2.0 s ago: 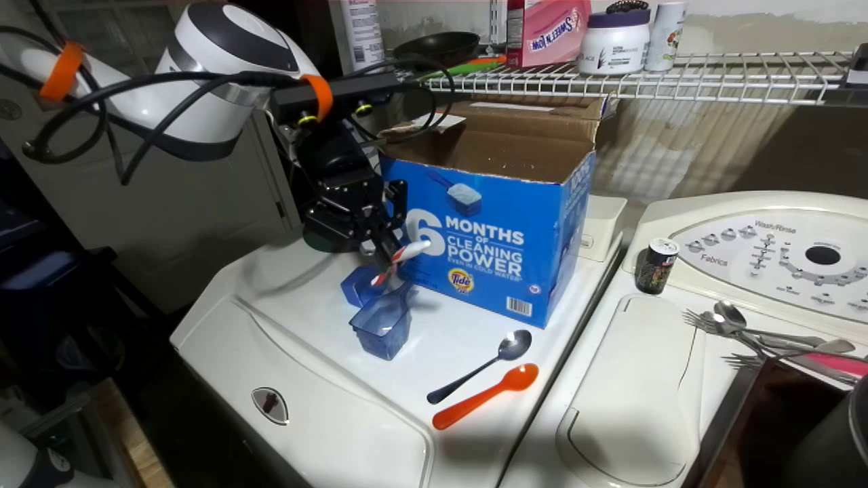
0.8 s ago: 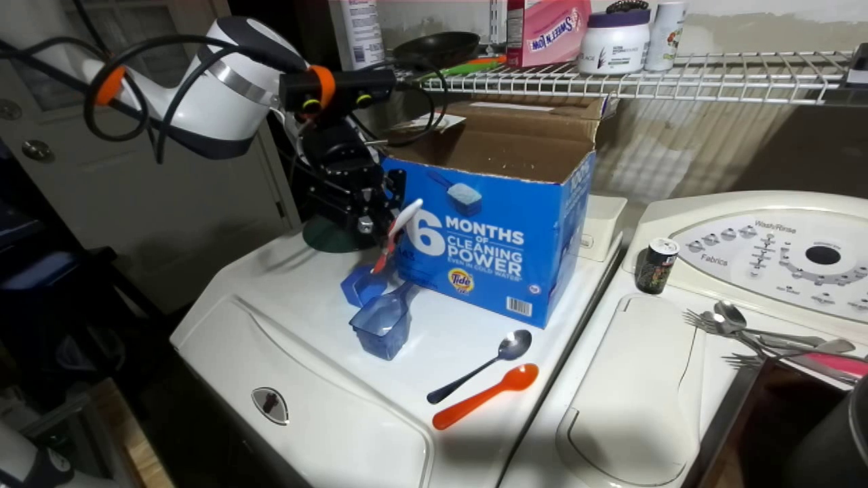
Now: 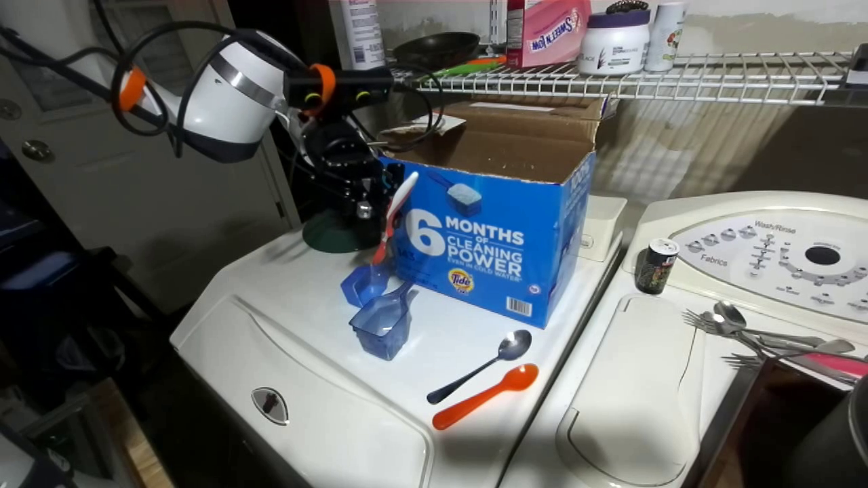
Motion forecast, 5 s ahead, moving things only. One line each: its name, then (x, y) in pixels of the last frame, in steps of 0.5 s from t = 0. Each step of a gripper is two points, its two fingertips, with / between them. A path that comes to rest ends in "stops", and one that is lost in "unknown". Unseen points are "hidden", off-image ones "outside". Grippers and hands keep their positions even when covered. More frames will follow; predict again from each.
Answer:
red and white spoon: (392, 217) (389, 209) (385, 202) (383, 194) (382, 190) (380, 196) (377, 206) (380, 213) (382, 220) (366, 224) (348, 230)
gripper: (399, 219)/(387, 222) (397, 210)/(386, 213) (393, 202)/(381, 204) (390, 195)/(378, 197) (390, 192)/(378, 194) (393, 194)/(382, 197) (385, 206)/(374, 210) (387, 212)/(377, 216) (389, 219)/(380, 224) (371, 223)/(362, 226) (349, 228)/(341, 230)

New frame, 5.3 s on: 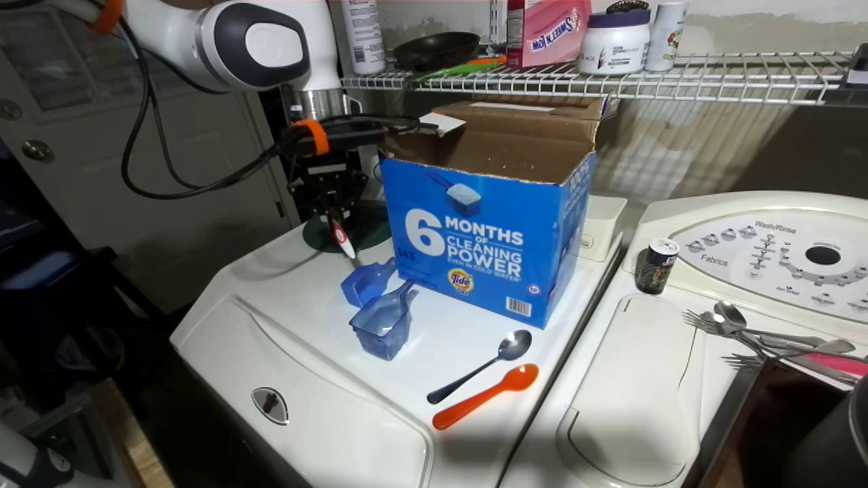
red and white spoon: (340, 236) (332, 241) (326, 243) (325, 239) (319, 231) (322, 226) (324, 227) stops
gripper: (343, 232)/(334, 233) (332, 237)/(324, 239) (330, 240)/(322, 240) (332, 241)/(323, 242) (325, 236)/(316, 237) (329, 227)/(320, 228) (335, 224)/(327, 225) (328, 230)/(321, 230) (325, 235)/(317, 236) (327, 236)/(319, 236) (332, 233)/(324, 234)

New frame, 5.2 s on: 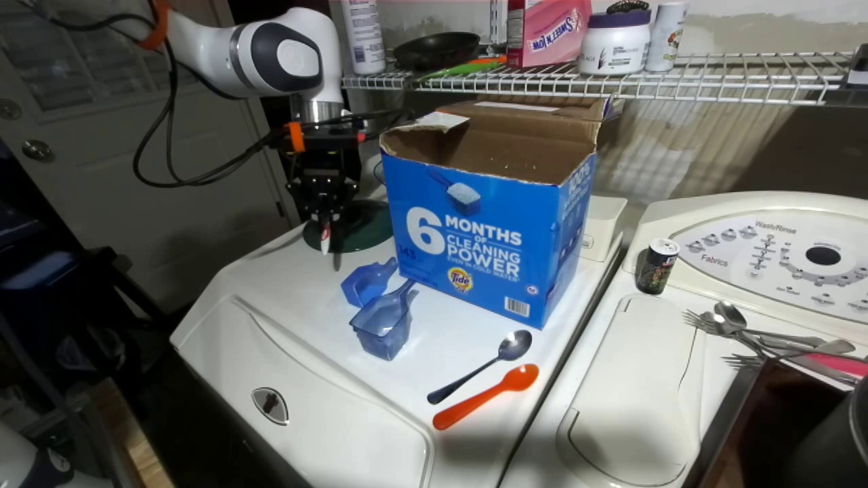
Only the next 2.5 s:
red and white spoon: (325, 233) (325, 233) (331, 256) (321, 270) stops
gripper: (332, 233)/(324, 233) (333, 233)/(325, 233) (335, 230)/(318, 230) (334, 230)/(295, 228) (322, 219)/(278, 217) (314, 186)/(269, 193)

